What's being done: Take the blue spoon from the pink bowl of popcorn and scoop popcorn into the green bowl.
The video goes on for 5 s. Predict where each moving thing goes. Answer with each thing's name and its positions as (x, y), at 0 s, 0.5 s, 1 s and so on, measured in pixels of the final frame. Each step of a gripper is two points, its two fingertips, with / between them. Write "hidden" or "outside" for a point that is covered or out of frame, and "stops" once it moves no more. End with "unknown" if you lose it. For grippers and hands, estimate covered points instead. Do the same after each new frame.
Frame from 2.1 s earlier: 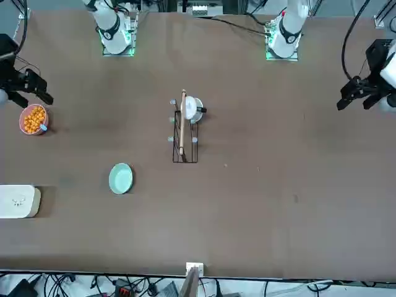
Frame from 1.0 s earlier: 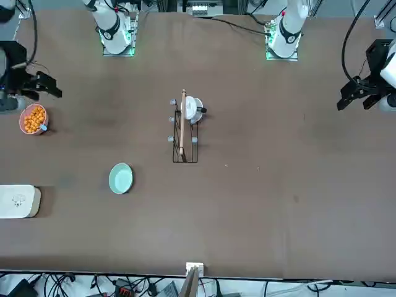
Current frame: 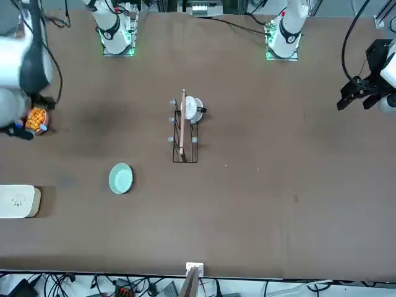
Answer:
left gripper: (54, 106)/(47, 104) (53, 127)/(42, 123) (50, 127)/(41, 123) (47, 126)/(40, 123) (45, 126)/(38, 123) (42, 125)/(36, 123) (39, 125)/(34, 122) (38, 124)/(34, 122) (38, 124)/(35, 122) stops

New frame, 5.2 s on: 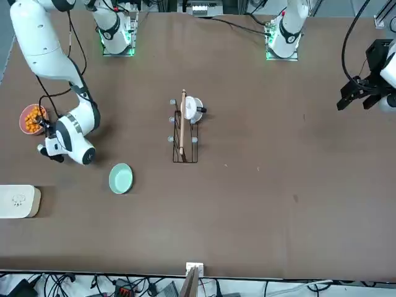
blue spoon: (37, 123) (35, 127) (34, 131) (39, 137) (48, 144) (67, 150) (83, 156) (96, 163) (106, 169) (117, 170) (124, 172)
scoop of orange popcorn: (32, 124) (30, 127) (29, 130) (35, 137) (44, 144) (63, 151) (79, 158) (92, 165) (103, 171) (115, 172) (123, 175)
left gripper: (39, 123)/(38, 119) (37, 127)/(37, 124) (36, 131)/(36, 128) (42, 138)/(43, 136) (51, 144)/(52, 141) (71, 148)/(72, 145) (88, 153)/(89, 150) (101, 158)/(101, 155) (111, 162)/(110, 159) (120, 164)/(119, 161) (126, 166)/(124, 164)

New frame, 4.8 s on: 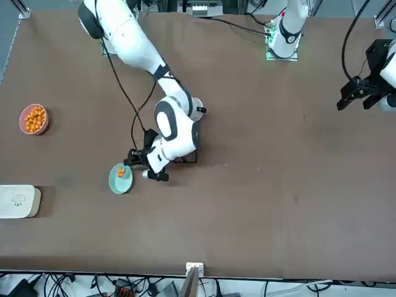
blue spoon: (123, 170) (126, 174) hidden hidden hidden hidden hidden hidden (32, 126) (34, 126) hidden
left gripper: (125, 165)/(124, 161) (127, 167)/(124, 165) (121, 167)/(118, 165) (113, 163)/(110, 161) (95, 154)/(93, 152) (72, 144)/(70, 141) (47, 131)/(45, 128) (29, 124)/(28, 121) (27, 122)/(26, 119) (29, 121)/(28, 117) (29, 119)/(26, 115)

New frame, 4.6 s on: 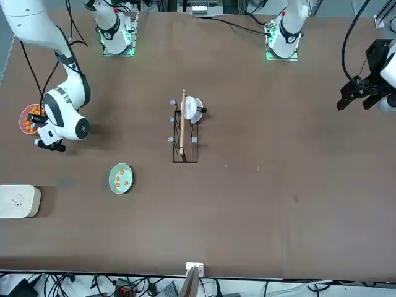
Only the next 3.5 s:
blue spoon: (35, 126) hidden hidden hidden (59, 129) stops
left gripper: (29, 120)/(28, 116) (29, 119)/(26, 114) (41, 118)/(32, 113) (75, 136)/(66, 129) (80, 134)/(69, 131) (74, 129)/(52, 124) (72, 119)/(46, 116) (67, 110)/(41, 108)

